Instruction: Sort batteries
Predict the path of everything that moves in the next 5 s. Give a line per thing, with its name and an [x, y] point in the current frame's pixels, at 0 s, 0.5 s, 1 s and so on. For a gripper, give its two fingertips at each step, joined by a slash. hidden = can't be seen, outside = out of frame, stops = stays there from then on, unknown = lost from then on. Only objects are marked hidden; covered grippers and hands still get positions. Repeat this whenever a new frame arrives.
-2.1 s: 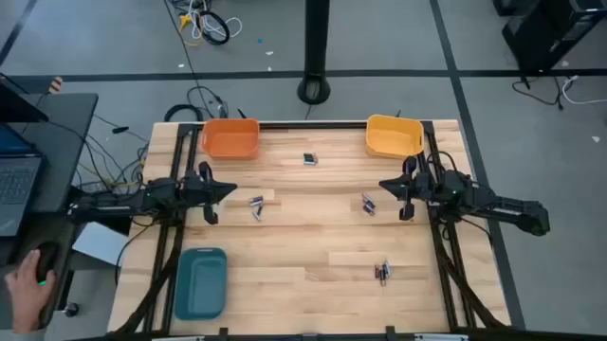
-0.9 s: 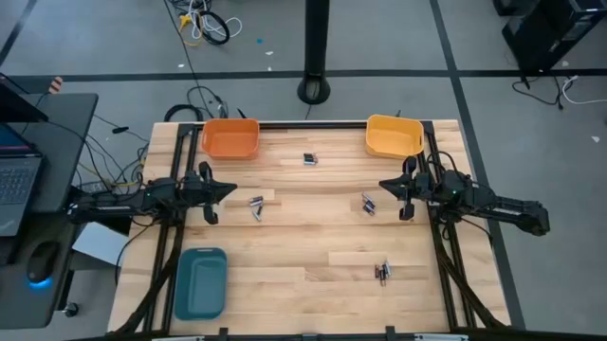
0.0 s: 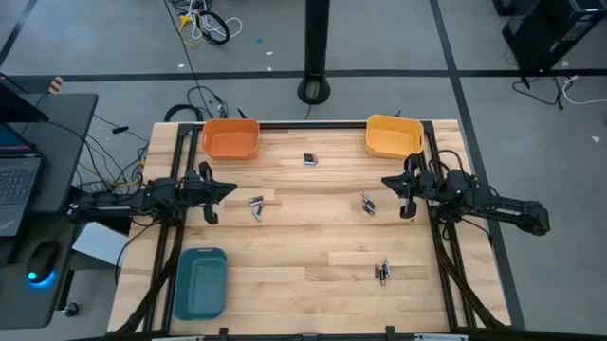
robot's right gripper: [381, 179]/[382, 178] [396, 164]/[396, 164] [368, 172]/[368, 171] [362, 197]/[363, 196] [368, 198]/[372, 193] [363, 196]/[368, 191] [363, 198]/[368, 192] [365, 196]/[367, 193] [367, 194]/[369, 193] [371, 162]/[373, 160] [387, 137]/[389, 135]

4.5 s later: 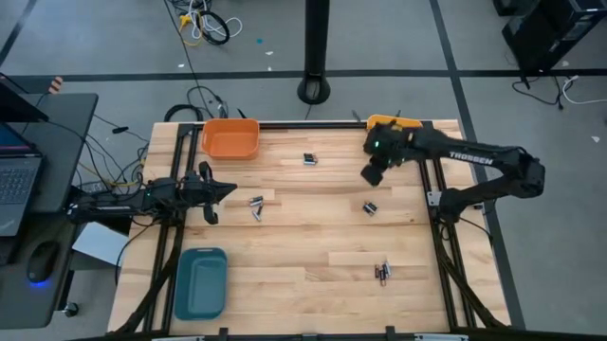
robot's left gripper: [237, 187]/[237, 188] [237, 187]/[237, 188] [237, 186]/[237, 186] [236, 185]/[236, 185] [238, 184]/[239, 185] [255, 187]/[255, 188] [267, 193]/[267, 193] [263, 210]/[264, 211] [264, 208]/[269, 213] [259, 206]/[264, 210] [259, 204]/[265, 208]
robot's right gripper: [371, 162]/[373, 160] [387, 137]/[389, 135] [383, 142]/[385, 141] [381, 139]/[384, 137] [383, 134]/[386, 131] [354, 149]/[354, 149] [345, 183]/[345, 182] [342, 190]/[342, 189] stops

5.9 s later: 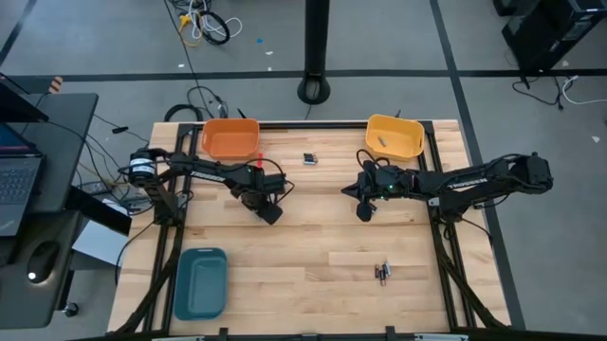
robot's left gripper: [259, 210]/[264, 214] [260, 209]/[265, 214] [262, 211]/[263, 213] [272, 205]/[273, 206] [263, 173]/[264, 174] [238, 143]/[239, 143] [234, 147]/[235, 148] [236, 145]/[239, 148] [232, 139]/[237, 143] [256, 120]/[260, 123] [288, 154]/[289, 155]

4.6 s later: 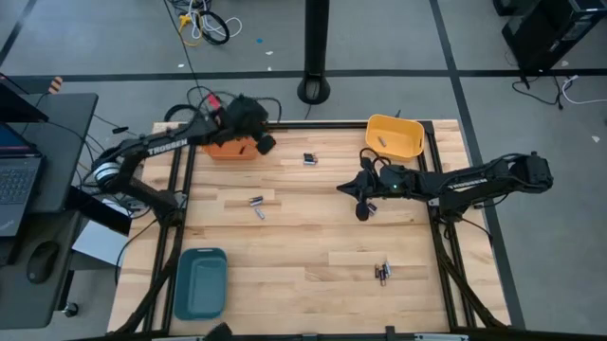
robot's left gripper: [264, 122]/[267, 126] [290, 161]/[291, 163] [292, 177]/[293, 179] stops
robot's right gripper: [337, 188]/[337, 188] [338, 198]/[338, 198] [356, 237]/[356, 235] [375, 277]/[376, 264] [380, 291]/[379, 271] [384, 291]/[383, 270] [385, 289]/[383, 266] [383, 288]/[381, 267] [384, 286]/[382, 267] [388, 286]/[385, 271] [382, 264]/[378, 249]

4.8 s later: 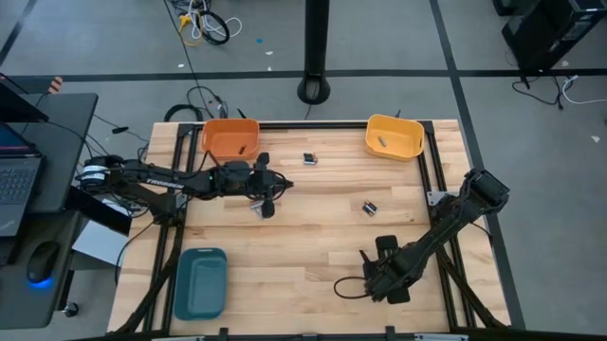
black and copper battery: hidden hidden [330, 203] [318, 197] [309, 193] [306, 194] [305, 195] [300, 194] [292, 192] [285, 190] hidden
silver battery: hidden [417, 265] [428, 264] [433, 264] stops
dark blue battery: hidden [413, 268] [424, 267] [430, 266] stops
robot's left gripper: [293, 183]/[293, 185] [295, 180]/[295, 182] [295, 179]/[296, 180] [296, 187]/[296, 191] [298, 182]/[296, 193] [309, 184]/[307, 197] [310, 187]/[307, 198] [308, 192]/[308, 196] [308, 189]/[307, 192] [290, 188]/[289, 191] [250, 221]/[250, 225]
robot's right gripper: [389, 279]/[386, 263] [364, 232]/[360, 218] [329, 212]/[326, 198] [319, 202]/[318, 187] [307, 199]/[307, 185] [305, 200]/[305, 186] [304, 201]/[304, 187] [304, 201]/[304, 187] [304, 197]/[308, 176] [318, 200]/[319, 182] [318, 200]/[318, 199]

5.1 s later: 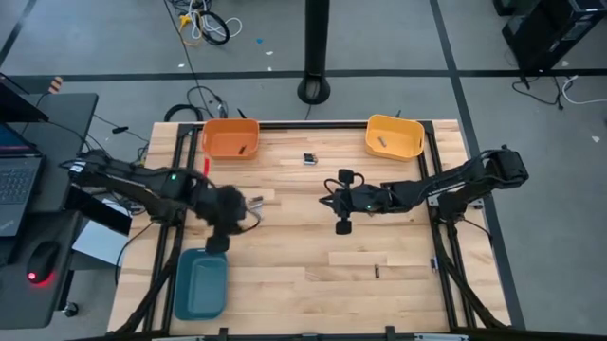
robot's left gripper: [237, 231]/[237, 234] [212, 259]/[212, 263] [207, 269]/[207, 273] [209, 271]/[209, 274] [210, 273]/[210, 277] [214, 277]/[214, 282] [207, 277]/[207, 285] [219, 271]/[219, 271] [253, 236]/[253, 236] [278, 207]/[278, 207] [276, 197]/[276, 197]
robot's right gripper: [320, 201]/[320, 199] [322, 201]/[322, 200] [322, 201]/[322, 200] [322, 201]/[322, 200] [322, 200]/[322, 199] [321, 198]/[321, 197] [321, 198]/[321, 197] [321, 198]/[321, 197] [326, 199]/[326, 199] [328, 198]/[328, 197] [341, 208]/[342, 206]

